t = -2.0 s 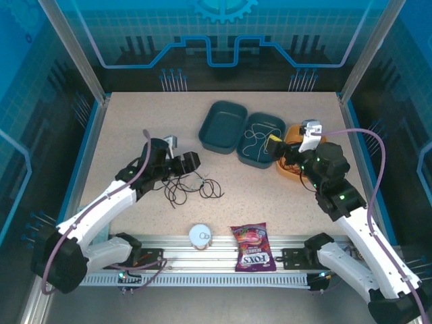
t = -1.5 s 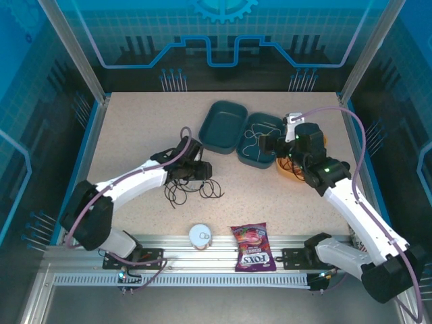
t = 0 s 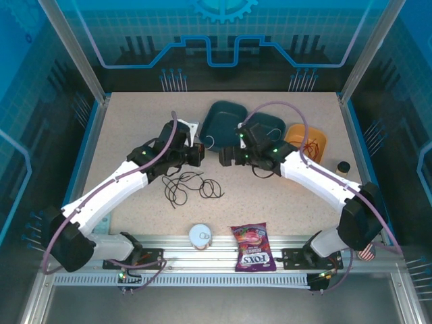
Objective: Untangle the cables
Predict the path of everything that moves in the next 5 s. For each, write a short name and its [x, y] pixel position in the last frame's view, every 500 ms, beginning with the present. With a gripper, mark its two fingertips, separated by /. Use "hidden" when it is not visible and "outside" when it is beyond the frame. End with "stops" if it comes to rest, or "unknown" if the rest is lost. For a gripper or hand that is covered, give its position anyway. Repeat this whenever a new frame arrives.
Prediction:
white cable: [202, 153] [203, 152] [205, 152] [212, 149] [222, 143] [222, 142] [224, 139] [227, 139] stops
robot's left gripper: [203, 151]/[203, 151] [204, 150]/[204, 150] [208, 152]/[208, 152] [194, 155]/[208, 160] [192, 162]/[206, 165] [205, 162]/[217, 165] [209, 164]/[214, 164] [202, 167]/[216, 168] [200, 155]/[214, 165] [218, 160]/[233, 173] [224, 152]/[225, 153]
robot's right gripper: [224, 156]/[247, 153] [223, 142]/[239, 146] [216, 144]/[221, 147] [224, 132]/[224, 132] [231, 119]/[231, 119] [228, 118]/[228, 118] [237, 107]/[237, 107] [248, 100]/[248, 100] [244, 103]/[244, 103] [242, 104]/[242, 104] [244, 111]/[244, 111]

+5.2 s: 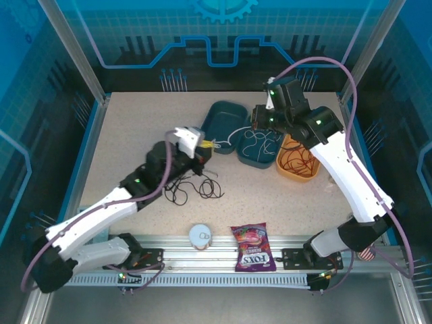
white cable: [225, 140] [214, 154] [213, 148] [203, 142] [195, 137] [186, 130] [178, 124] [191, 143] [194, 147] [199, 147] [203, 145]
curved black cable: [208, 184] [207, 184] [207, 182] [207, 182] [207, 181] [208, 178] [209, 175] stops
robot's left gripper: [213, 145]/[213, 145] [200, 144]/[200, 144] [199, 130]/[199, 130] [194, 123]/[194, 123] [194, 115]/[194, 115] [169, 102]/[169, 102] [172, 105]/[172, 105] [188, 125]/[188, 125] [191, 132]/[191, 132] [192, 135]/[192, 135] [194, 138]/[194, 139]
robot's right gripper: [256, 116]/[256, 116] [250, 128]/[262, 130] [236, 134]/[246, 132] [199, 158]/[211, 150] [193, 151]/[201, 147] [205, 160]/[209, 159] [209, 164]/[217, 162] [217, 148]/[227, 141] [207, 150]/[215, 143] [204, 142]/[205, 141] [216, 135]/[216, 135]

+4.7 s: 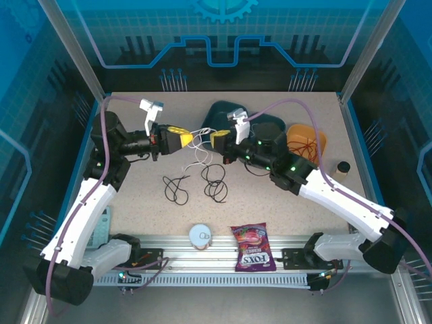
white cable: [200, 146] [205, 144] [226, 130] [251, 127] [259, 135] [257, 140] stops
robot's left gripper: [192, 136]/[192, 136] [194, 140]/[194, 140] [189, 133]/[197, 138] [177, 135]/[193, 139] [173, 145]/[191, 146] [169, 154]/[188, 153] [160, 163]/[182, 160] [156, 183]/[174, 176] [161, 182]/[172, 174] [164, 181]/[172, 174] [165, 181]/[171, 175]
robot's right gripper: [212, 136]/[213, 136] [217, 136]/[217, 136] [229, 130]/[229, 130] [270, 120]/[270, 120] [271, 122]/[271, 122] [266, 131]/[274, 133] [264, 131]/[275, 133] [215, 170]/[229, 165] [199, 179]/[211, 173] [206, 182]/[207, 181] [206, 162]/[206, 162]

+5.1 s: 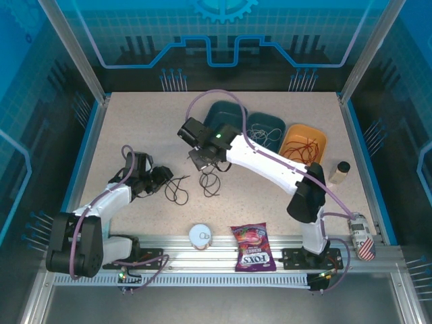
curved black cable: [207, 171] [202, 156] [197, 148] [198, 141] [208, 133] [217, 125] [226, 121] [229, 126] [227, 132] stops
small coiled black cable: [210, 184] [206, 162] [201, 168] [197, 176] stops
robot's right gripper: [205, 157]/[205, 157] [197, 140]/[197, 140] [193, 136]/[193, 136] [198, 128]/[198, 128] [213, 109]/[213, 109] [217, 101]/[217, 101] [223, 99]/[223, 99] [226, 112]/[226, 112] [217, 126]/[217, 126] [213, 132]/[221, 131] [211, 127]/[223, 125]

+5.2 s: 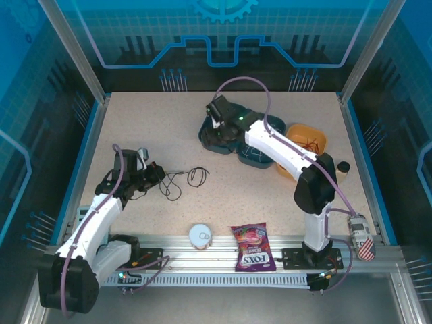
loosely looped black cable: [171, 184] [169, 183] [169, 183] [167, 161] [174, 132] [182, 128] [183, 130] [184, 131] [192, 118] [205, 114] [217, 118]
robot's left gripper: [164, 173]/[164, 173] [161, 172]/[162, 172] [162, 177]/[162, 176] [159, 161]/[159, 161] [167, 119]/[167, 118] [175, 117]/[175, 117] [175, 120]/[175, 120] [175, 124]/[175, 124] [188, 104]/[188, 104] [206, 94]/[207, 94] [214, 97]/[215, 97]
robot's right gripper: [208, 140]/[220, 138] [198, 171]/[210, 169] [191, 175]/[201, 173] [190, 176]/[201, 174] [195, 164]/[208, 163] [191, 144]/[203, 143] [212, 137]/[215, 137] [238, 134]/[241, 134] [237, 136]/[253, 137] [242, 141]/[267, 142] [253, 144]/[279, 145]

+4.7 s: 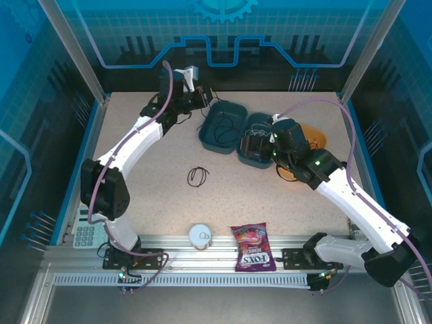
loosely looped black cable: [212, 114] [220, 120] [226, 126] stops
small coiled black cable: [197, 176] [197, 176] [197, 176] [197, 176] [197, 176] [197, 176] [197, 176] [197, 176] [197, 176] [196, 170] [194, 164]
robot's left gripper: [211, 93]/[211, 93] [218, 100]/[219, 100] [223, 109]/[223, 109] [220, 117]/[222, 117] [213, 119]/[228, 117] [193, 110]/[215, 106] [146, 151]/[167, 140] [134, 180]/[153, 167] [136, 183]/[155, 169] [151, 181]/[170, 170] [175, 164]/[185, 159]
robot's right gripper: [247, 142]/[272, 143] [255, 144]/[281, 146] [256, 149]/[282, 151] [256, 150]/[282, 152] [253, 151]/[279, 153] [242, 151]/[268, 151] [201, 170]/[217, 166] [189, 177]/[202, 174] [194, 177]/[196, 177] [191, 164]/[191, 164] [194, 156]/[194, 156]

